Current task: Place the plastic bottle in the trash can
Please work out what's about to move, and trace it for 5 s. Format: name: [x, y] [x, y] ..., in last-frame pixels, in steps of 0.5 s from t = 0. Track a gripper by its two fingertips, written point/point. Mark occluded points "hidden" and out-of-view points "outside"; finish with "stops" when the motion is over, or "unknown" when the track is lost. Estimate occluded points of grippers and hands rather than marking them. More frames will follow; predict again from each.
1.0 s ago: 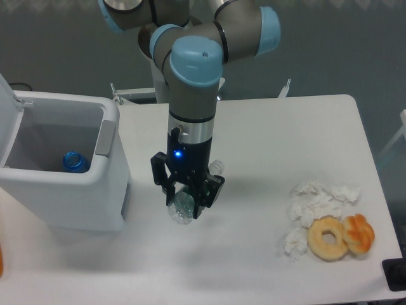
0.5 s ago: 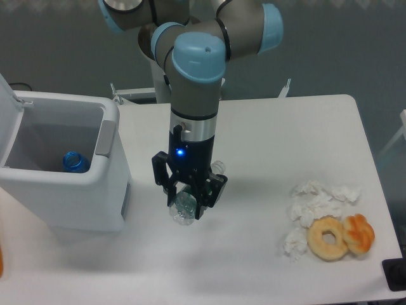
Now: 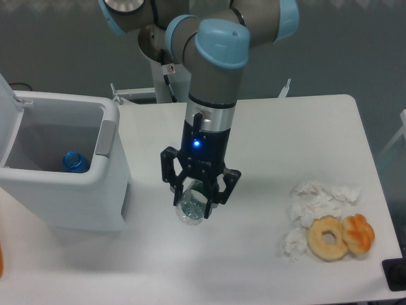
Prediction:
clear plastic bottle with green label: [199, 194] [219, 182] [228, 170] [222, 152] [180, 133] [115, 122] [66, 124] [40, 129] [34, 135] [34, 143] [34, 151]
gripper: [208, 214]/[179, 203] [229, 203]/[197, 192] [249, 189]/[216, 179] [246, 172]/[211, 163] [201, 146]/[163, 135] [124, 138]/[86, 121] [68, 140]/[33, 119] [47, 151]/[13, 129] [33, 151]/[1, 127] [36, 146]/[2, 119] [48, 145]/[6, 113]

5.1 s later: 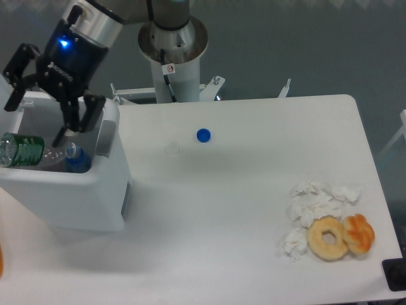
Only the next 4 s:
clear plastic bottle with green label: [34, 152] [34, 152] [34, 152] [34, 152] [34, 152] [34, 152] [38, 154] [42, 156] hidden
gripper: [53, 145]/[9, 112] [107, 153]/[58, 126] [145, 161]/[96, 141] [106, 172]/[59, 147] [79, 184]/[36, 156] [53, 203]/[14, 172] [36, 207]/outside [32, 204]/outside [62, 201]/[22, 171]

